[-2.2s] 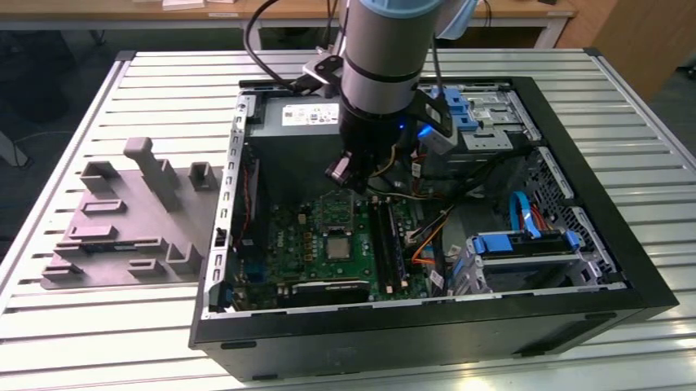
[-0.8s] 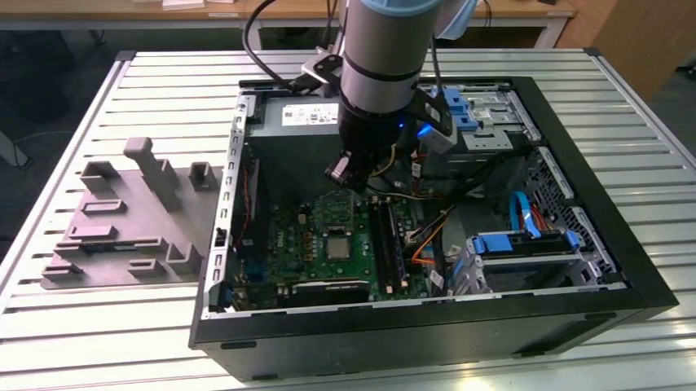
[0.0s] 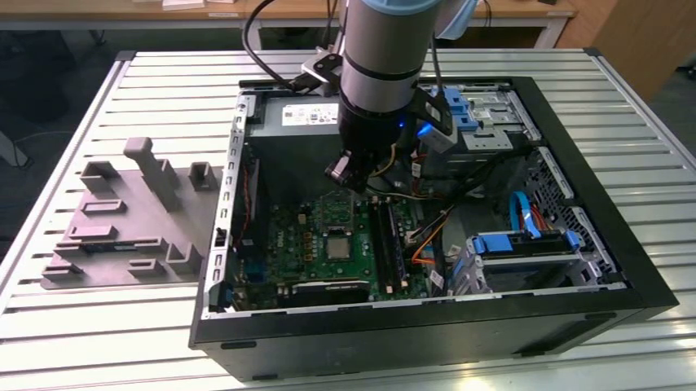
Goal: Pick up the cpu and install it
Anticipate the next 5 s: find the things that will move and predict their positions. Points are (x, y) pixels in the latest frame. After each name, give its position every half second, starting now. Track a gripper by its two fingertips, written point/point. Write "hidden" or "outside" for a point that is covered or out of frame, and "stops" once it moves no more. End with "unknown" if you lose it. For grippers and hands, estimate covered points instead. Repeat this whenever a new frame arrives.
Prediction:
gripper: (361, 191)/(361, 191) (361, 191)/(361, 191) (361, 191)/(361, 191) (361, 191)/(361, 191) (361, 192)/(361, 192) (362, 196)/(362, 196) (362, 199)/(362, 199) (361, 200)/(361, 201) (362, 203)/(361, 204) stops

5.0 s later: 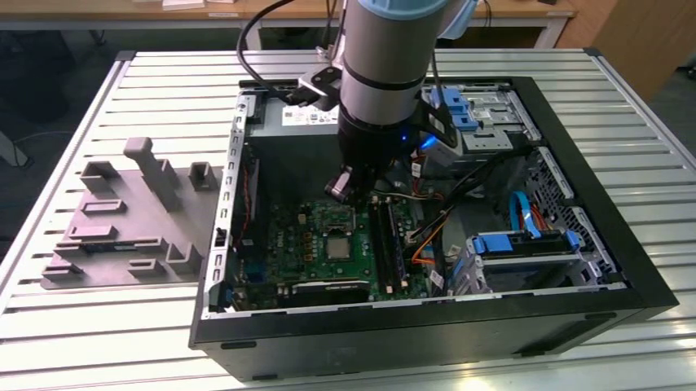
metal CPU socket load plate: (336, 219) (337, 227) (337, 234) (338, 241) (338, 249) stops
gripper: (362, 209)/(362, 209) (363, 210)/(362, 211) (363, 213)/(363, 213) (363, 215)/(363, 216) (361, 218)/(361, 218) (356, 223)/(356, 223) stops

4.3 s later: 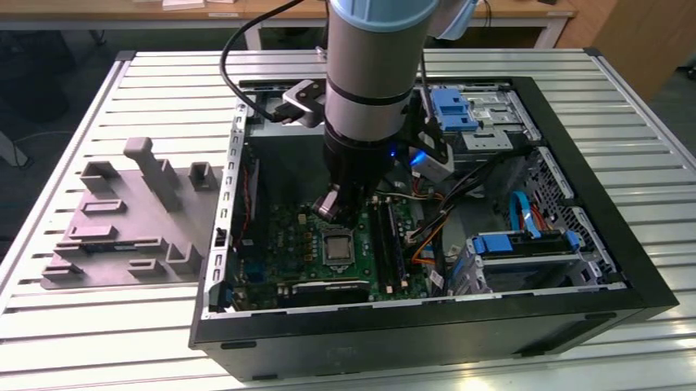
gripper: (353, 228)/(353, 228) (354, 226)/(353, 226) (355, 223)/(355, 223) (368, 220)/(368, 220) (375, 215)/(374, 216) (377, 212)/(377, 212) (376, 207)/(376, 208) stops

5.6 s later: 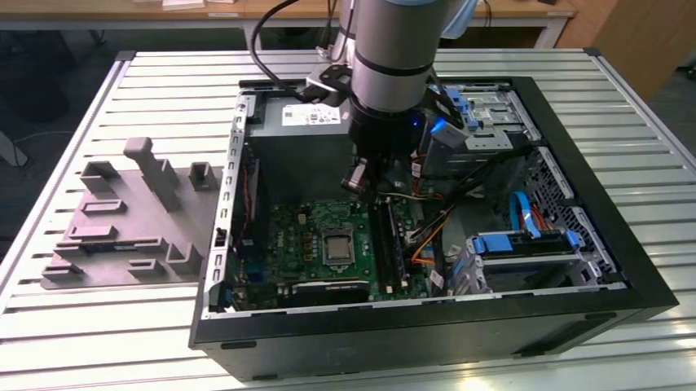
gripper: (372, 203)/(372, 204) (370, 203)/(369, 203) (369, 204)/(369, 204) (369, 207)/(369, 207) (370, 211)/(370, 211) (370, 212)/(369, 212) (369, 211)/(369, 212) (369, 213)/(369, 213) (369, 215)/(369, 215) (369, 215)/(369, 216) (370, 221)/(370, 222)

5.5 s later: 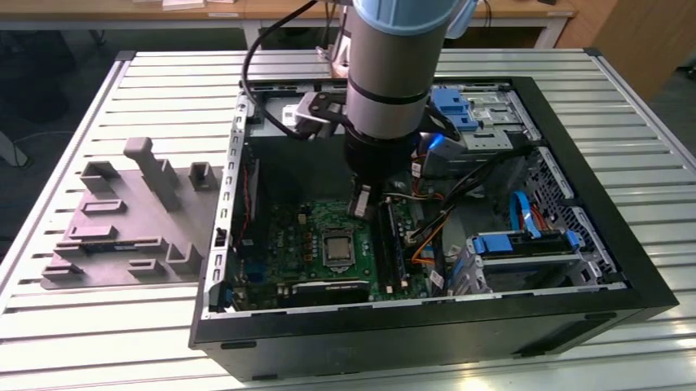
gripper: (370, 223)/(370, 223) (369, 225)/(369, 226) (369, 228)/(369, 228) (368, 225)/(368, 226) (368, 226)/(368, 226) (367, 227)/(367, 228) (367, 230)/(367, 231) (366, 232)/(366, 232) (366, 235)/(366, 235) stops

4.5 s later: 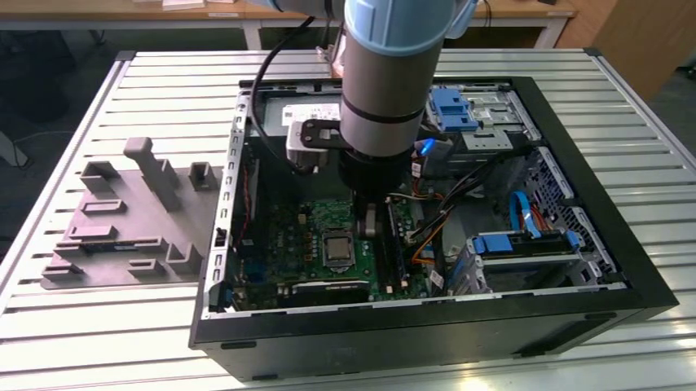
gripper: (366, 238)/(366, 238) (366, 240)/(366, 240) (366, 243)/(366, 243) (366, 244)/(366, 244) (366, 246)/(366, 246) (365, 247)/(365, 248) (364, 249)/(365, 249) (364, 251)/(364, 252) stops

